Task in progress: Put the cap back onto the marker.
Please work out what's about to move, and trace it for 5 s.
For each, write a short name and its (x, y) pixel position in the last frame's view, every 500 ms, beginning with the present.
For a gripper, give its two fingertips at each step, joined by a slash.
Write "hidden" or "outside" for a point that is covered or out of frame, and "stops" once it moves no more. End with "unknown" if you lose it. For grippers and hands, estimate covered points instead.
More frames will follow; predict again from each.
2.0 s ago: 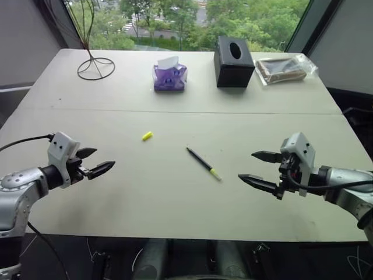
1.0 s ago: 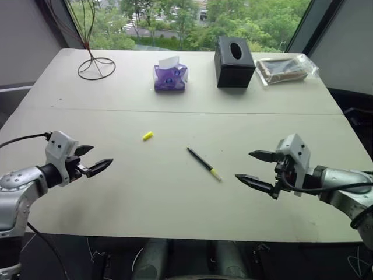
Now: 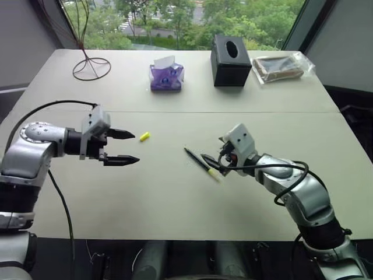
black marker with yellow end: (202, 165) (201, 164) (200, 163) (208, 150) (217, 137) (218, 133) (213, 137) (209, 141) (216, 137) (226, 135) (224, 134)
yellow marker cap: (143, 136) (143, 136) (143, 136) (143, 136) (143, 136) (144, 136) (144, 136) (145, 135) (157, 134) (170, 131) (179, 131)
left gripper: (136, 136)/(140, 160) (133, 146)/(138, 169) (134, 146)/(139, 169) (128, 136)/(136, 157) (122, 125)/(133, 145) (129, 127)/(141, 142) (137, 129)/(147, 141) (146, 132)/(152, 139) (158, 131)/(161, 136) (172, 128)/(174, 134) (182, 128)/(183, 134)
right gripper: (219, 138)/(200, 154) (207, 147)/(191, 165) (201, 152)/(186, 164) (206, 142)/(196, 151) (210, 131)/(205, 137) (209, 128)/(206, 133) (204, 132)/(201, 137) (199, 135)/(196, 141) (206, 133)/(205, 138) (216, 131)/(214, 136) (213, 130)/(213, 136)

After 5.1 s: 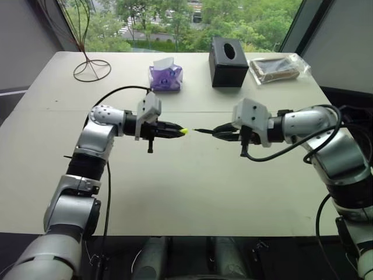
black marker with yellow end: (223, 134) (221, 135) (221, 135) (222, 134) (222, 134) (221, 135) (219, 137) stops
yellow marker cap: (181, 131) (186, 130) (186, 130) (185, 130) (187, 131) (187, 131) (184, 132) (189, 133) (190, 136) (191, 134) (193, 135)
left gripper: (184, 128)/(185, 134) (188, 128)/(189, 134) (188, 127)/(189, 134) (186, 127)/(188, 134) (189, 128)/(191, 134) (188, 128)/(190, 134) (185, 129)/(187, 135) (191, 130)/(192, 137) (193, 134)/(194, 140) (193, 131)/(194, 138) (196, 132)/(196, 139)
right gripper: (213, 129)/(212, 135) (211, 130)/(210, 136) (211, 130)/(211, 136) (212, 129)/(212, 135) (212, 130)/(212, 136) (212, 131)/(211, 137) (209, 132)/(209, 138) stops

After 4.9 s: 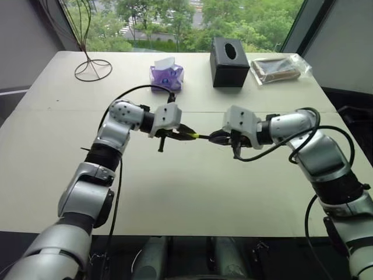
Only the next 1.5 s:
black marker with yellow end: (218, 139) (224, 138) (239, 140) (255, 146)
yellow marker cap: (193, 135) (200, 134) (219, 131) (242, 130)
left gripper: (196, 132)/(196, 139) (192, 124)/(193, 138) (177, 114)/(184, 134) (158, 121)/(174, 130)
right gripper: (209, 135)/(208, 140) (216, 134)/(215, 139) (233, 133)/(229, 138) (253, 133)/(242, 138)

